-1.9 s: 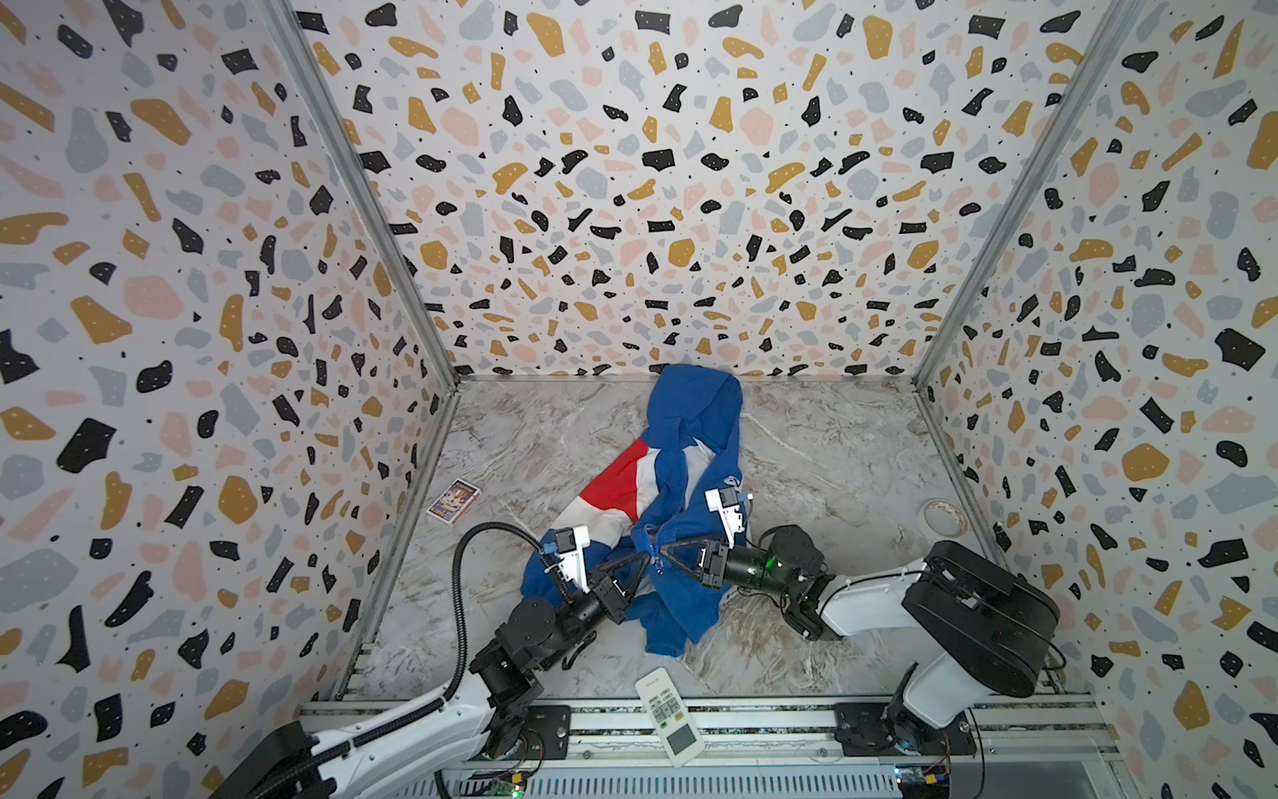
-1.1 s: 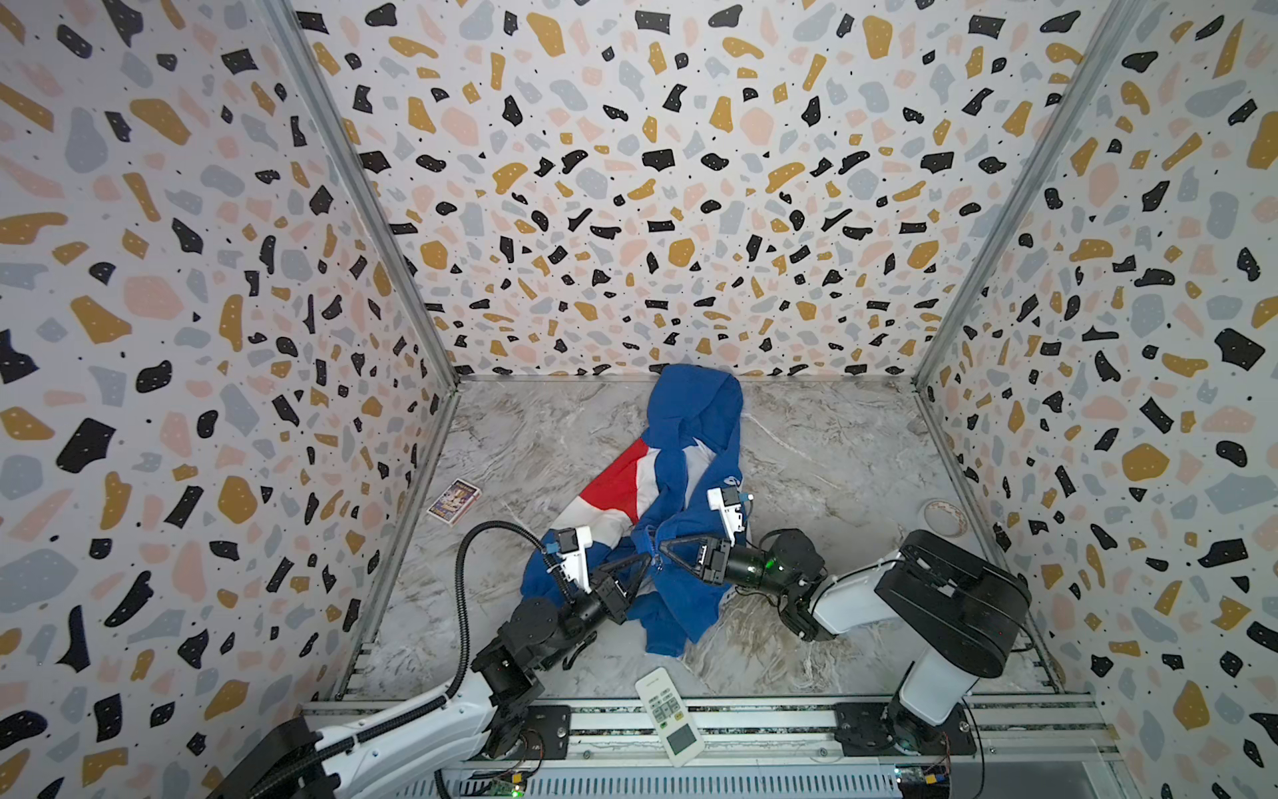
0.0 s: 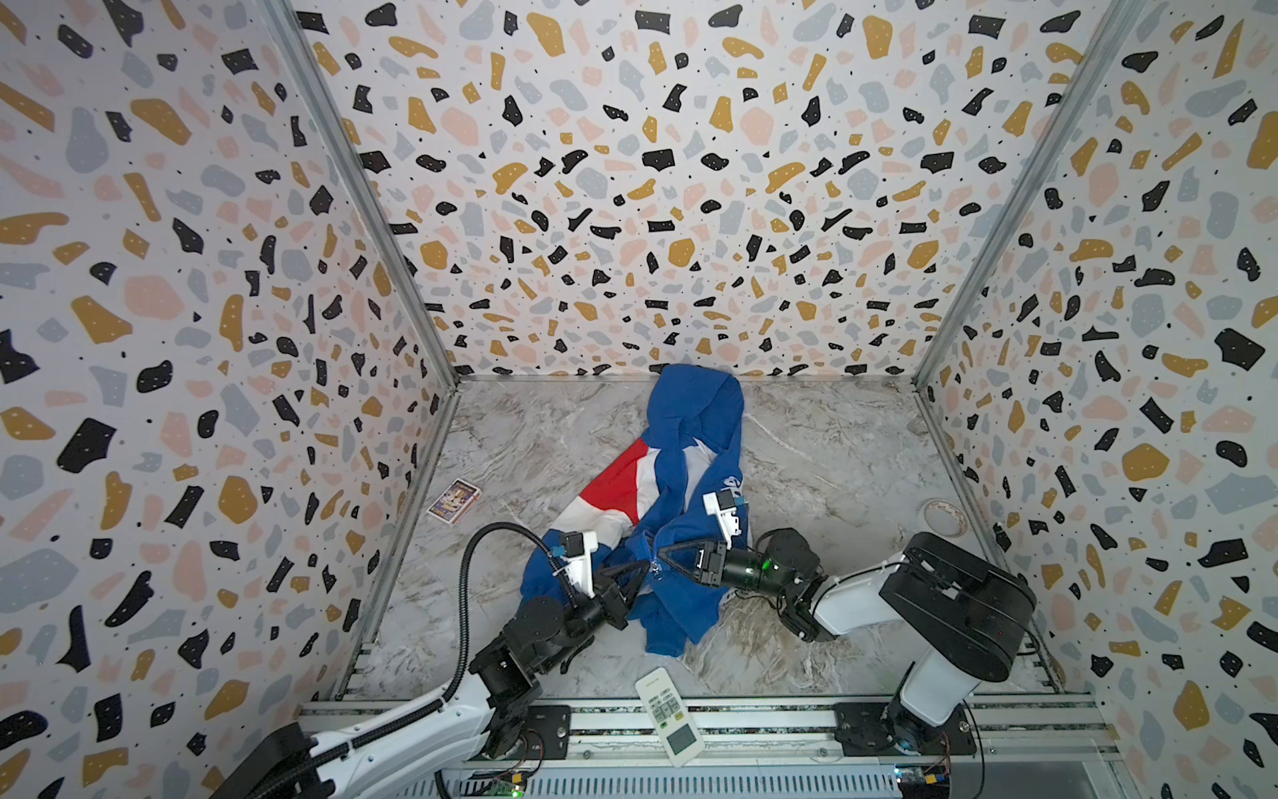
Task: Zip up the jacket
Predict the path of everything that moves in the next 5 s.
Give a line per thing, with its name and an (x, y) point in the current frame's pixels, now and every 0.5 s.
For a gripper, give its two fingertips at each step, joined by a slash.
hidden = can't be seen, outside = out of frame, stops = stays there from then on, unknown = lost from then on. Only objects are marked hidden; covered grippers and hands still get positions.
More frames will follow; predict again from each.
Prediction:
right gripper: (659, 549)/(659, 555) (657, 548)/(657, 554) (656, 546)/(656, 552) (654, 545)/(654, 551) (652, 544)/(652, 550) (649, 543)/(650, 549) (657, 555)/(660, 563) (674, 575)/(679, 585) (670, 602)/(675, 614) (659, 598)/(661, 612) (653, 594)/(655, 609)

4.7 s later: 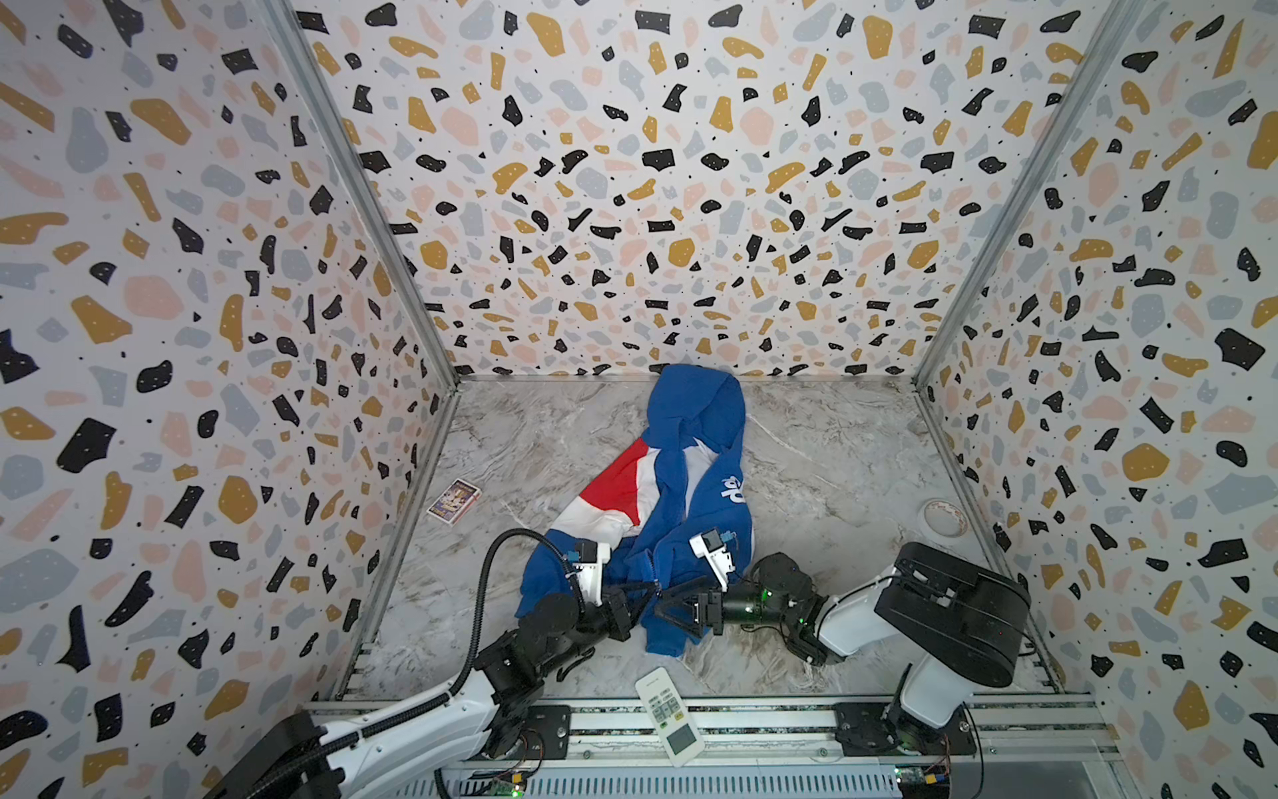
right gripper: (657, 595)/(659, 609) (651, 593)/(653, 609) (651, 593)/(653, 607) (657, 593)/(659, 605) (657, 593)/(659, 601) (653, 584)/(655, 591) (650, 575)/(652, 581) (650, 571)/(650, 577) (654, 570)/(654, 576) (655, 562)/(655, 568) (654, 554)/(654, 560)

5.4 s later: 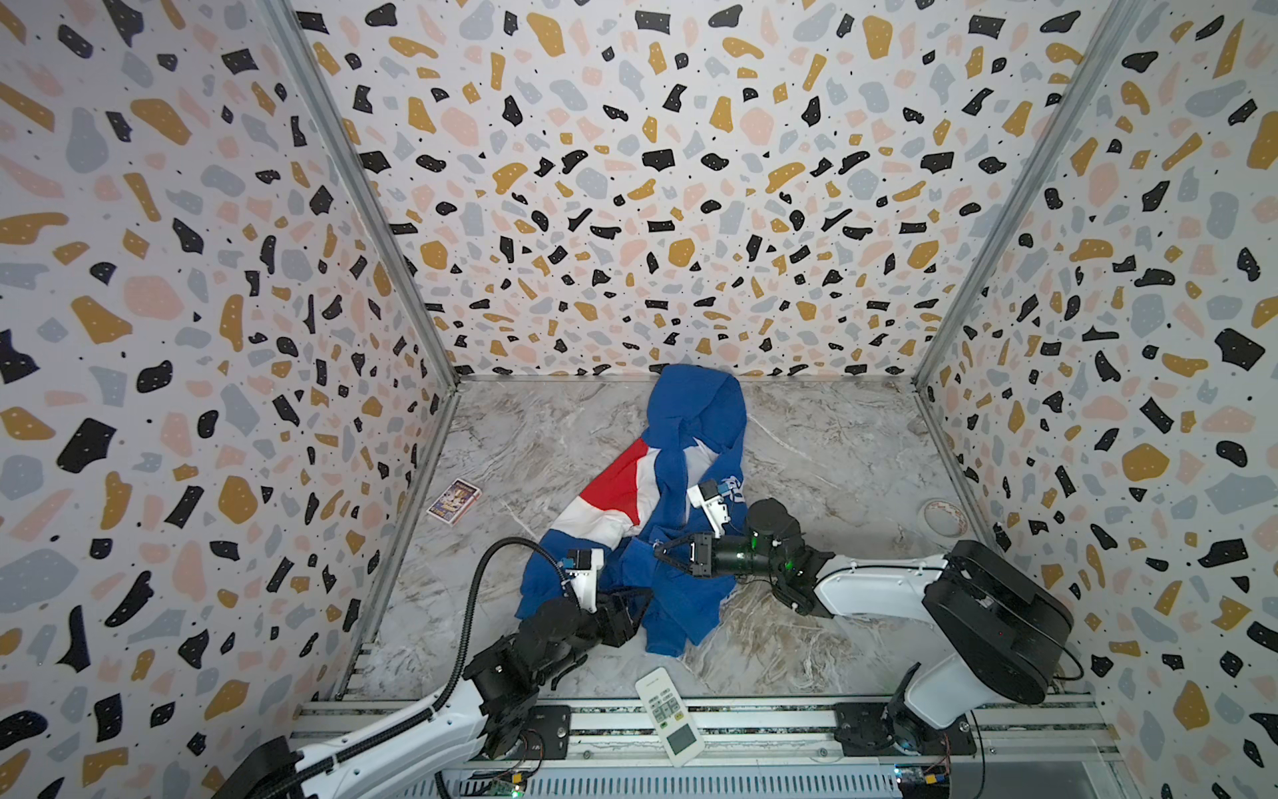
left gripper: (651, 587)/(651, 597) (655, 575)/(657, 583) (654, 567)/(657, 575) (651, 564)/(655, 571) (651, 566)/(655, 572) (654, 568)/(658, 575) (658, 570)/(660, 577) (658, 574)/(660, 580) (655, 580)/(657, 587) (651, 587)/(653, 595) (656, 602)/(657, 610)

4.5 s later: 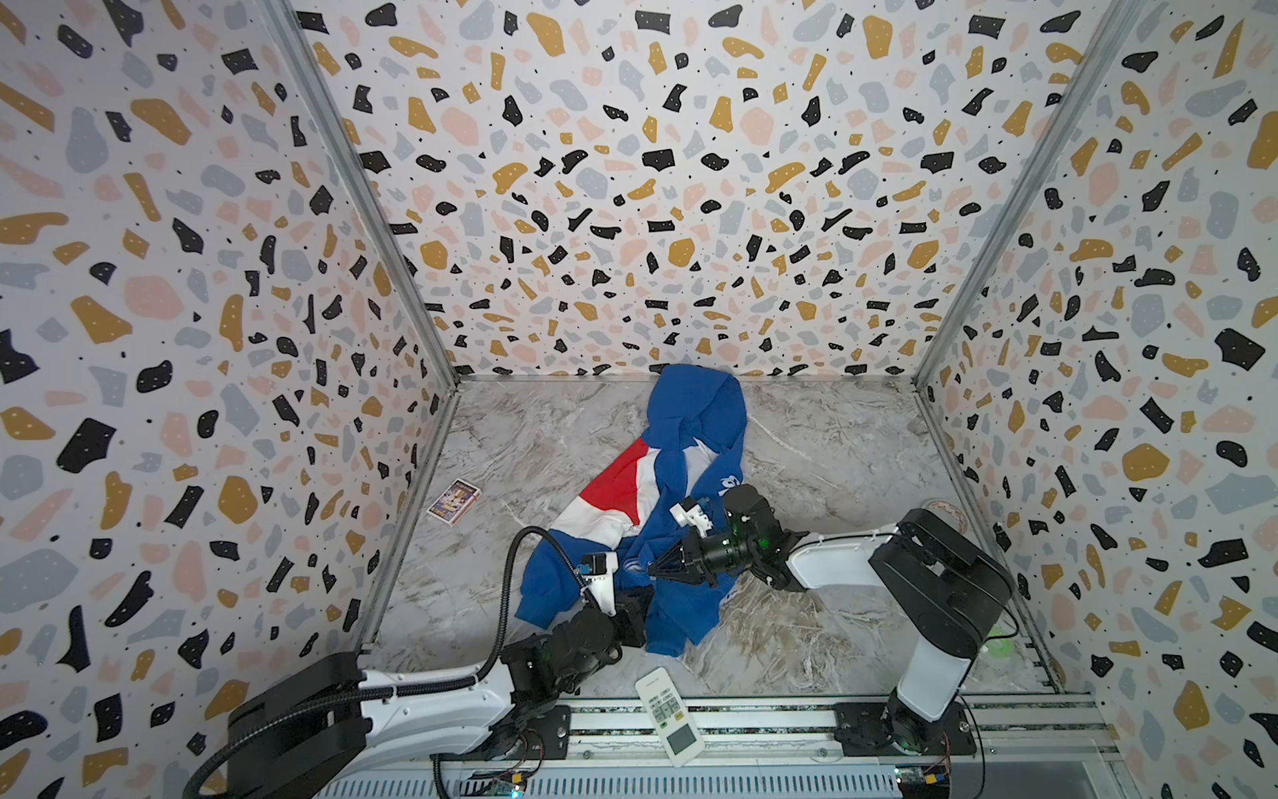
blue hooded jacket with red and white sleeve: (657, 517) (657, 518) (657, 519) (658, 518) (661, 509) (691, 472) (685, 490) stops
left gripper: (651, 587)/(653, 595) (656, 603)/(657, 611) (661, 617)/(661, 625) (667, 614)/(667, 622) (667, 595)/(667, 605) (718, 541)/(716, 550) (699, 575)/(697, 583) stops
right gripper: (647, 567)/(649, 573) (652, 541)/(654, 548) (658, 521)/(660, 529) (673, 565)/(677, 573) (683, 573)/(687, 579) (721, 508)/(723, 515) (714, 540)/(718, 546) (716, 568)/(720, 576) (710, 574)/(714, 582) (704, 566)/(707, 573) (699, 561)/(701, 567)

